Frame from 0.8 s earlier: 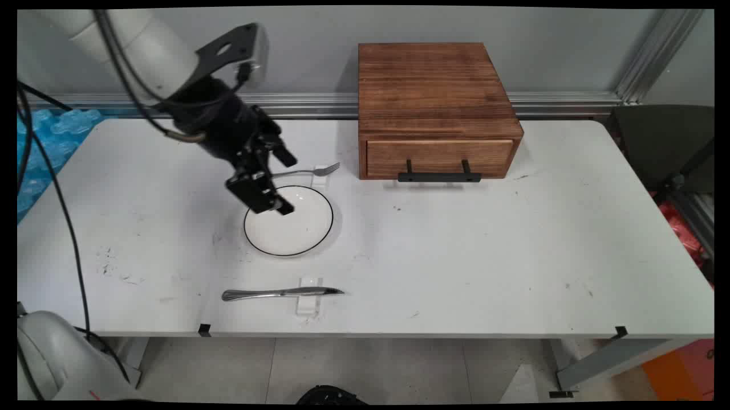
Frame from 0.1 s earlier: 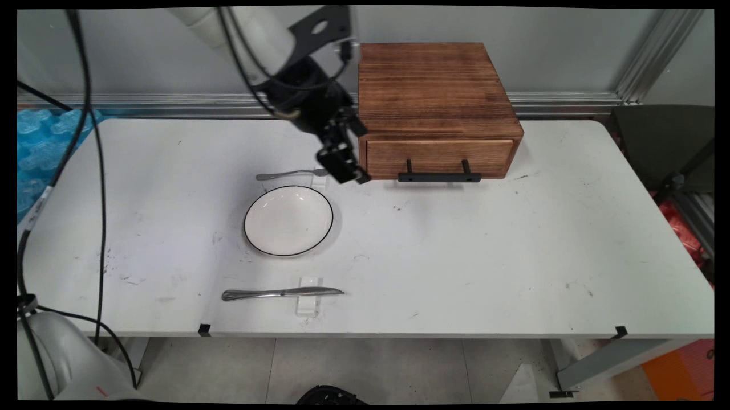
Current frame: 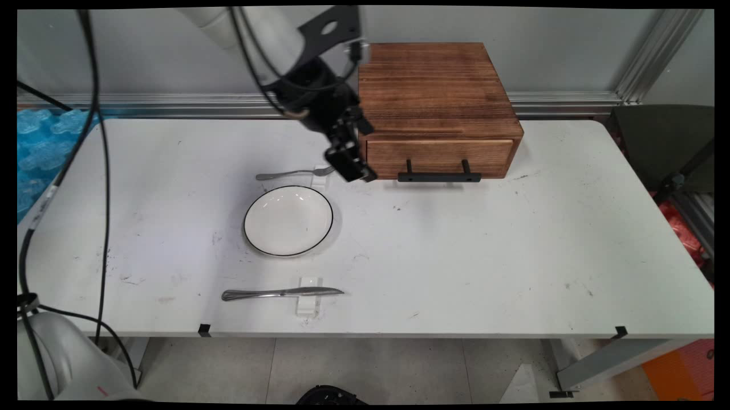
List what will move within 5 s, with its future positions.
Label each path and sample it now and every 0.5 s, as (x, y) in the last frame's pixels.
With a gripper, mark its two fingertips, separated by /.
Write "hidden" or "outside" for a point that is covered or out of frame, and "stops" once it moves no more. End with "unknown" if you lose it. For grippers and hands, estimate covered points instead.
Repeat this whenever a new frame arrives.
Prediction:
wooden drawer with black handle: (435, 125) (435, 125) (435, 125) (435, 125) (435, 125) (435, 125) (435, 125) (435, 125) (435, 128) (436, 134) (438, 140)
black two-finger gripper: (370, 130)/(372, 178) (403, 130)/(403, 174) (419, 138)/(421, 181) (429, 147)/(432, 188) (433, 157)/(438, 196) (434, 164)/(439, 202) (434, 168)/(439, 206) (433, 172)/(438, 210) (433, 178)/(438, 215) (434, 186)/(439, 224) (435, 195)/(441, 233)

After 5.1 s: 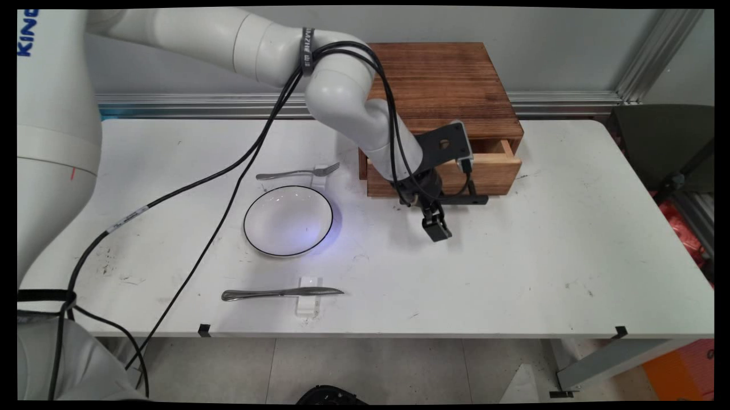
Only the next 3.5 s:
wooden drawer with black handle: (438, 141) (441, 151) (443, 162) (447, 173) (450, 185) (453, 197) (455, 207) (458, 216)
black two-finger gripper: (436, 197)/(441, 236) (436, 210)/(442, 251) (436, 225)/(443, 268) (437, 240)/(444, 285) (438, 258)/(445, 305) (439, 276)/(446, 324) (438, 292)/(445, 343) (438, 308)/(445, 361)

